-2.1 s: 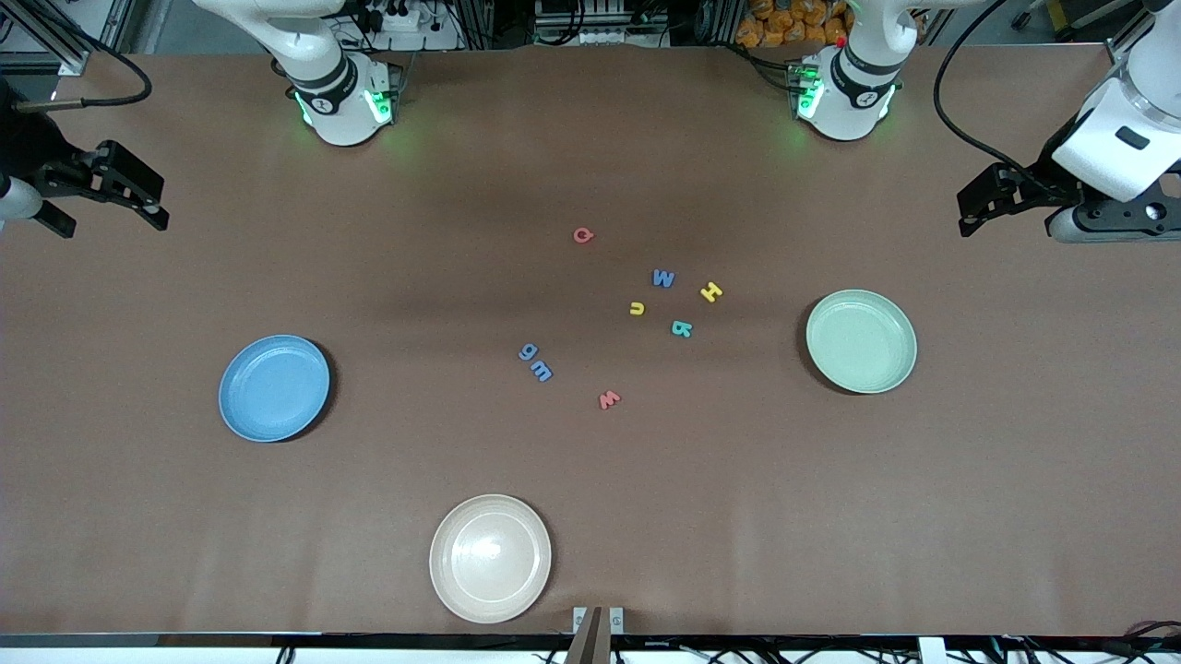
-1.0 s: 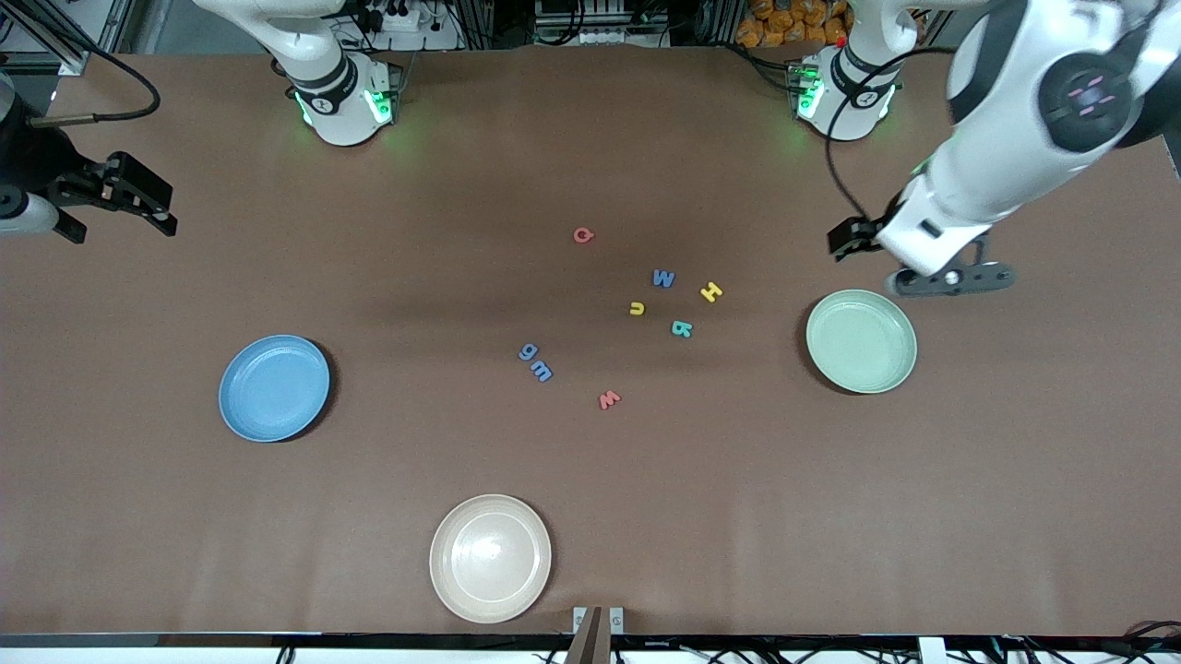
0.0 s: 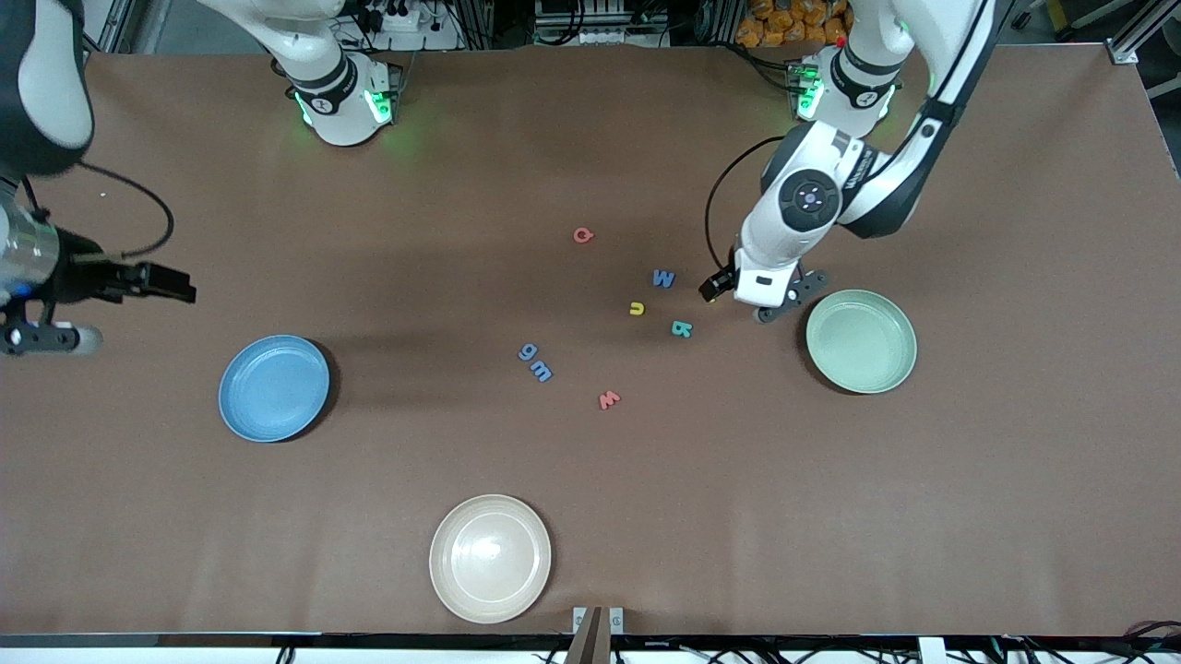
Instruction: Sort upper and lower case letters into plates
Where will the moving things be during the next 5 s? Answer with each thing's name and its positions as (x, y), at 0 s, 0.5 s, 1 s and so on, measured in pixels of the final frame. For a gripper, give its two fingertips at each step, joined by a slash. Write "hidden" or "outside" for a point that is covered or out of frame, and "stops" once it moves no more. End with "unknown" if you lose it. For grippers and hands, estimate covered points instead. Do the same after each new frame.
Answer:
robot's left gripper: (711, 295)/(750, 268) (697, 300)/(730, 271) (700, 309)/(729, 278) (701, 312)/(730, 281) (703, 313)/(723, 290) (704, 311)/(720, 294) (706, 309)/(716, 298) (721, 320)/(731, 309) (768, 337)/(780, 326) (818, 344)/(833, 335) (809, 345)/(838, 328)
robot's right gripper: (129, 299)/(195, 299) (145, 332)/(198, 332) (151, 335)/(203, 334) (158, 335)/(209, 334) (161, 336)/(212, 334) (164, 336)/(216, 334) (166, 336)/(218, 334) (172, 337)/(224, 334) (235, 354)/(289, 347) (353, 354)/(408, 351) (496, 321)/(549, 322)

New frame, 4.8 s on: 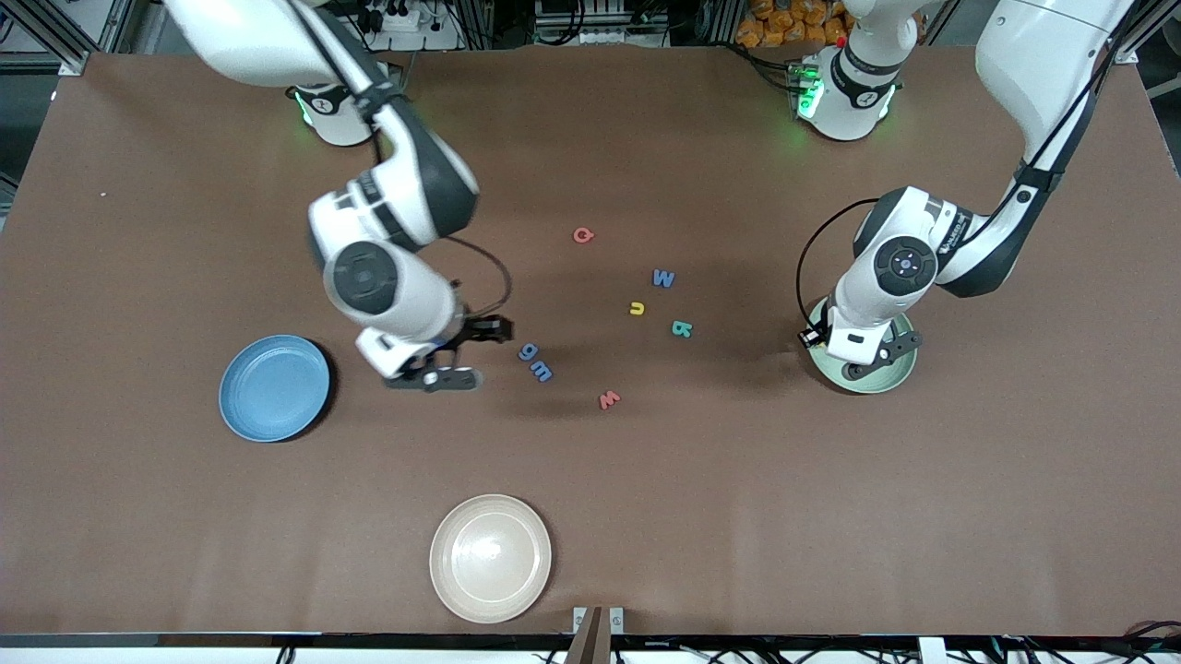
robot's left gripper: (814, 343)/(833, 332) (801, 345)/(833, 325) (765, 345)/(796, 322) (709, 351)/(732, 320) (701, 357)/(722, 324) (703, 357)/(724, 325) (705, 358)/(726, 327) (692, 352)/(713, 321) (682, 346)/(700, 317) (674, 343)/(689, 315) (676, 338)/(686, 320)
robot's right gripper: (441, 337)/(496, 336) (556, 304)/(605, 308) (578, 307)/(624, 316) (602, 305)/(646, 315) (608, 305)/(653, 315) (619, 308)/(646, 314) (634, 303)/(647, 306) (598, 348)/(612, 352) (479, 397)/(495, 401) (324, 398)/(339, 400) (276, 383)/(292, 383)

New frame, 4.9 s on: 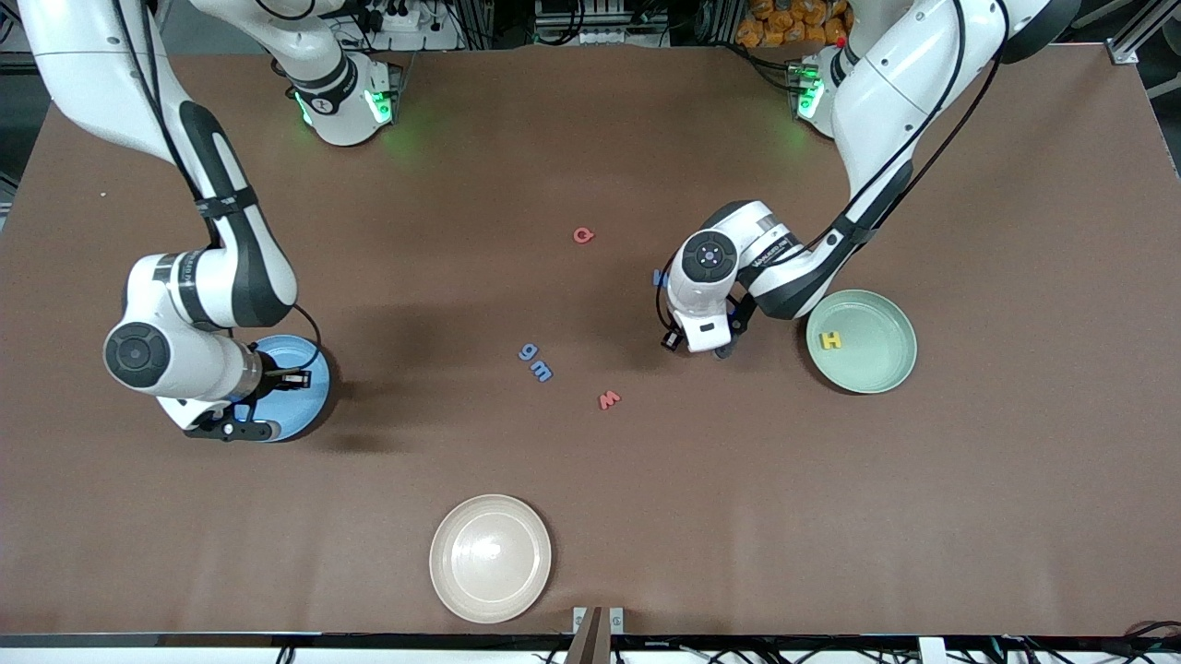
robot's left gripper: (675, 339)/(686, 320) (679, 340)/(687, 326) (691, 346)/(699, 333) (736, 353)/(745, 340) (793, 354)/(805, 343) (844, 352)/(862, 340) (816, 355)/(856, 326) (767, 354)/(803, 320) (730, 348)/(759, 310) (699, 329)/(722, 291) (664, 301)/(685, 263)
robot's right gripper: (286, 383)/(301, 383) (235, 381)/(275, 382) (242, 384)/(293, 385) (323, 381)/(373, 393) (431, 383)/(481, 390) (495, 373)/(544, 366) (516, 386)/(562, 373) (519, 380)/(562, 361) (517, 380)/(559, 359) (515, 384)/(558, 364) (534, 378)/(547, 372)

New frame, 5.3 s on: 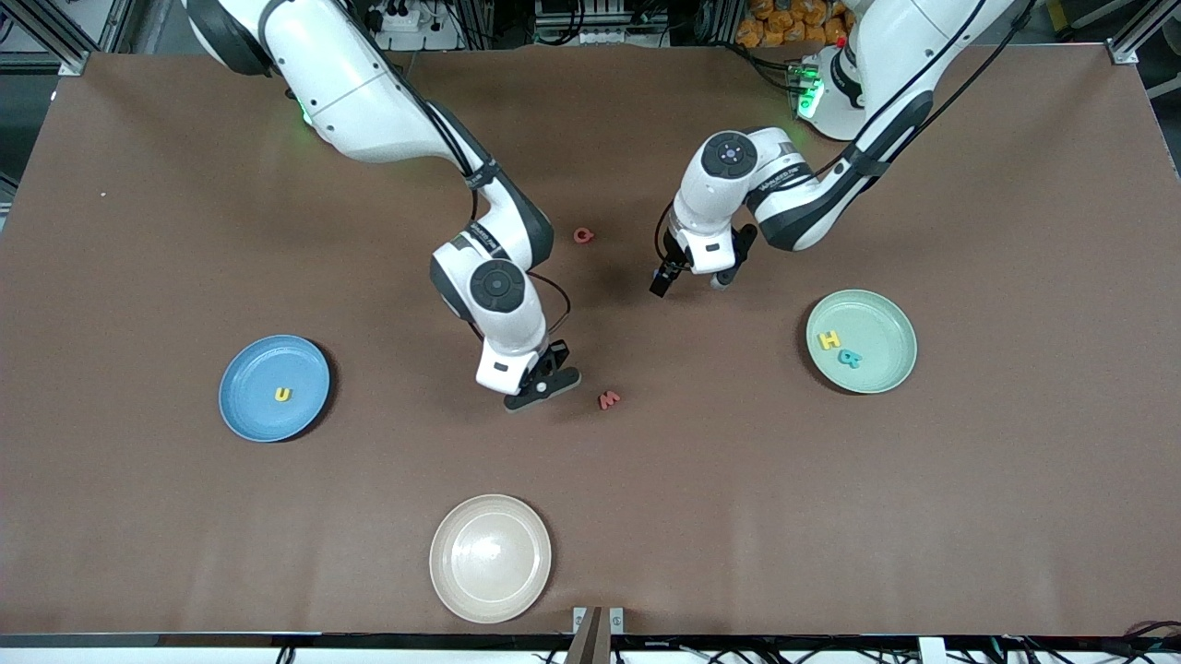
blue letter W: hidden hidden hidden hidden hidden (670, 290) hidden hidden hidden (843, 328) hidden
robot's left gripper: (659, 292)/(679, 256) (655, 293)/(674, 258) (654, 296)/(673, 261) (654, 295)/(668, 269) (656, 293)/(665, 277) (660, 301)/(668, 285) (670, 307)/(679, 290) (720, 317)/(731, 301) (777, 316)/(791, 301) (842, 320)/(863, 306) (824, 320)/(868, 296)
robot's right gripper: (530, 383)/(543, 377) (412, 414)/(427, 412) (293, 414)/(308, 414) (261, 390)/(276, 390) (247, 385)/(291, 385) (295, 383)/(346, 386) (374, 371)/(422, 386) (468, 350)/(509, 374) (499, 340)/(536, 367) (508, 341)/(543, 368) (515, 337)/(550, 363)

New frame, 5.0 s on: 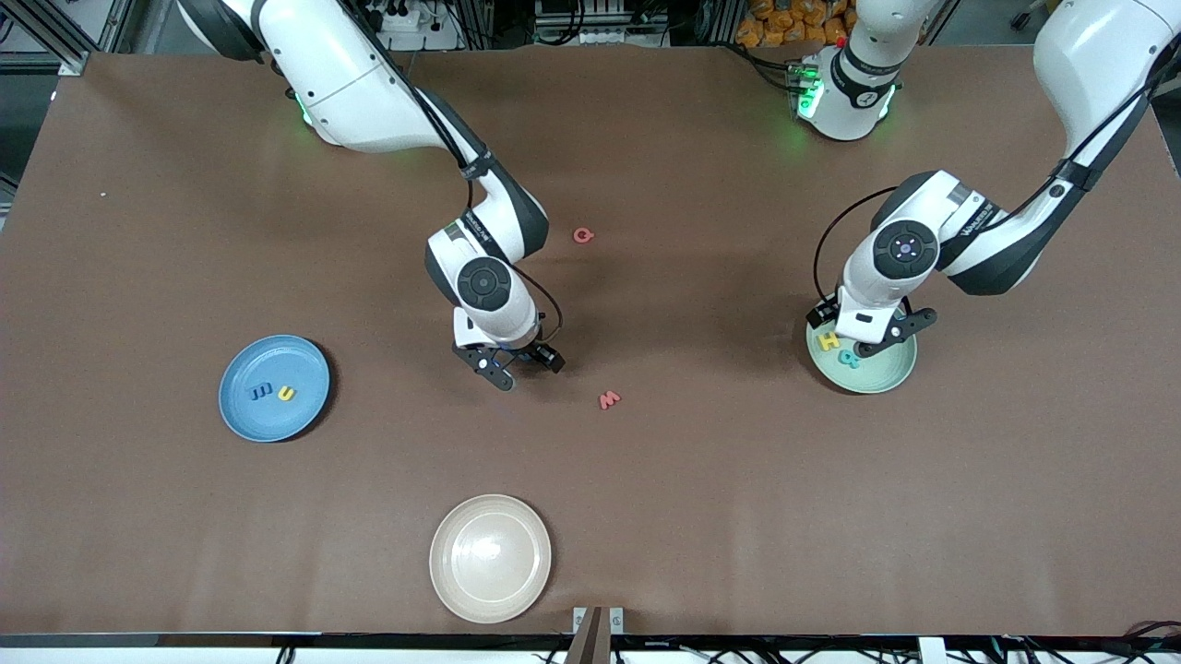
robot's left gripper: (824, 320)/(868, 296) (816, 319)/(859, 294) (750, 309)/(789, 279) (655, 266)/(687, 232) (597, 228)/(619, 192) (574, 240)/(593, 204) (575, 255)/(592, 218) stops
robot's right gripper: (515, 337)/(550, 363) (528, 348)/(539, 356) (502, 364)/(513, 371) (393, 380)/(406, 386) (280, 389)/(294, 392) (258, 381)/(296, 386) (293, 376)/(343, 386) (309, 375)/(358, 387) (312, 376)/(361, 388) stops

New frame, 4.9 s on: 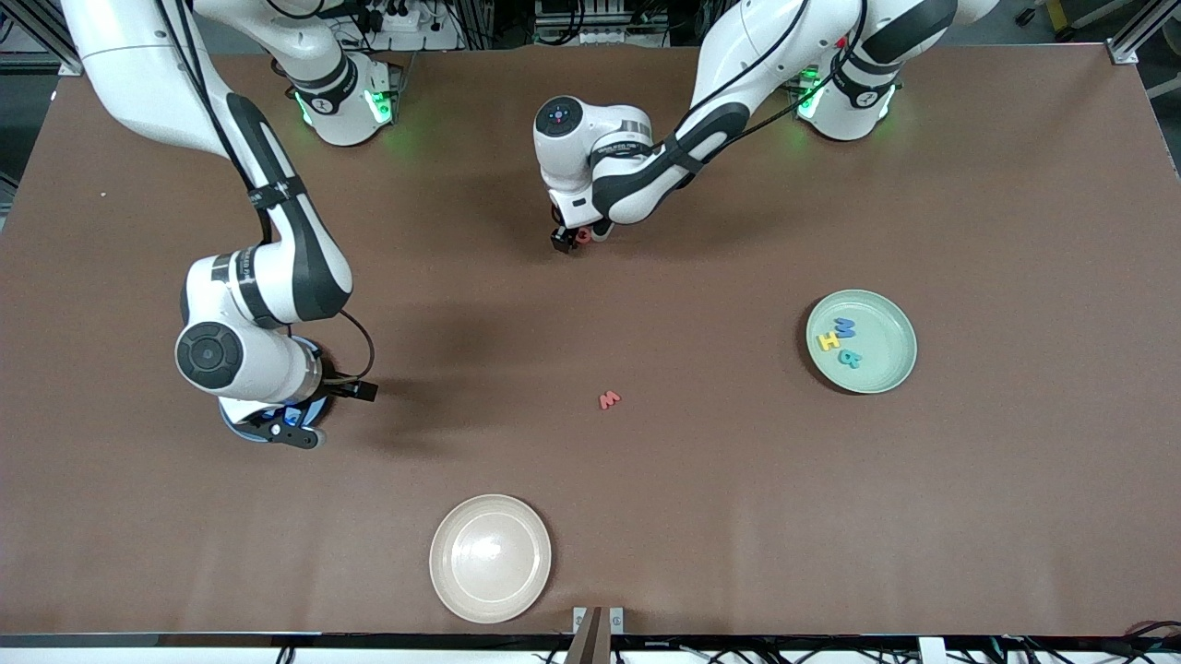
red letter Q: (583, 234) (583, 234) (583, 234) (583, 234) (583, 234) (587, 238) hidden hidden hidden hidden (865, 328)
robot's left gripper: (572, 246)/(584, 224) (572, 246)/(585, 225) (572, 246)/(587, 227) (574, 243)/(586, 229) (575, 244)/(586, 230) (578, 248)/(588, 235) (592, 258)/(603, 245) (655, 285)/(668, 270) (767, 311)/(783, 298) (838, 319)/(855, 309) (865, 325)/(887, 316)
robot's right gripper: (317, 378)/(367, 391) (332, 377)/(381, 392) (332, 378)/(381, 394) (331, 378)/(379, 394) (332, 379)/(381, 397) (348, 378)/(395, 398) (350, 378)/(396, 398) (406, 369)/(450, 395) (486, 366)/(525, 396) (548, 375)/(582, 409) (567, 390)/(598, 424)

